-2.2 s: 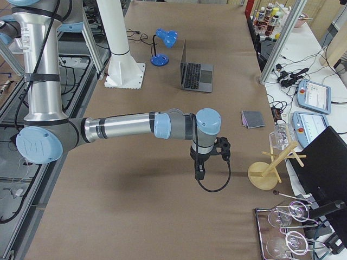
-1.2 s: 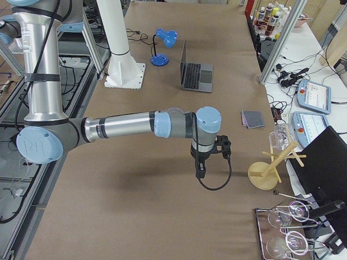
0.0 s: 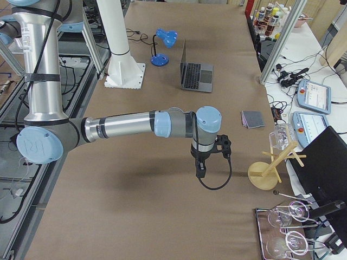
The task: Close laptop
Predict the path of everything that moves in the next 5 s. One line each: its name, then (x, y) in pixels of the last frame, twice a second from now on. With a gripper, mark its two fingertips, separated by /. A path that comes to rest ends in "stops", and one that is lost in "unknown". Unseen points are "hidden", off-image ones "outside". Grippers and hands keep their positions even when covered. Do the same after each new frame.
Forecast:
robot's left gripper: outside outside/(193, 0) outside/(194, 0) outside/(196, 0) outside outside (204, 7)/(205, 9) (197, 21)/(197, 21) (188, 37)/(188, 37) (183, 42)/(183, 42) (181, 43)/(181, 43)
robot's right gripper: (196, 156)/(199, 175) (197, 155)/(199, 174) (197, 155)/(199, 174) (197, 153)/(199, 172) (196, 151)/(198, 170) (200, 145)/(202, 164) (200, 117)/(202, 129) (184, 96)/(184, 96) (176, 83)/(176, 83) (172, 77)/(172, 77) (166, 72)/(166, 72)

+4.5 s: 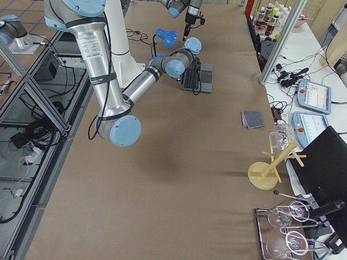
robot's left gripper: (183, 42)/(183, 42) (181, 43)/(181, 43) (178, 46)/(178, 46) (177, 47)/(177, 47) (180, 49)/(180, 49) (197, 47)/(197, 47) (204, 48)/(204, 48) (209, 53)/(209, 53) (213, 60)/(213, 60) (210, 64)/(210, 64) (216, 53)/(216, 53)
robot's right gripper: (173, 77)/(173, 77) (166, 72)/(166, 72) (166, 68)/(166, 68) (173, 67)/(173, 67) (180, 69)/(180, 69) (189, 68)/(189, 68) (198, 73)/(198, 73) (204, 75)/(204, 75) (208, 78)/(208, 78) (209, 81)/(209, 81) (214, 75)/(214, 75)

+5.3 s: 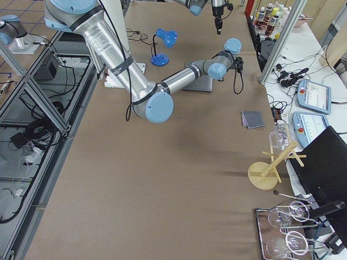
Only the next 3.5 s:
robot's left gripper: (218, 35)/(219, 36) (209, 8)/(210, 11) (196, 1)/(196, 5) outside/(195, 4) outside/(198, 1) stops
robot's right gripper: (217, 77)/(217, 78) (218, 94)/(218, 105) (207, 130)/(211, 145) (200, 156)/(205, 174) (200, 157)/(204, 175) (202, 154)/(206, 173) stops

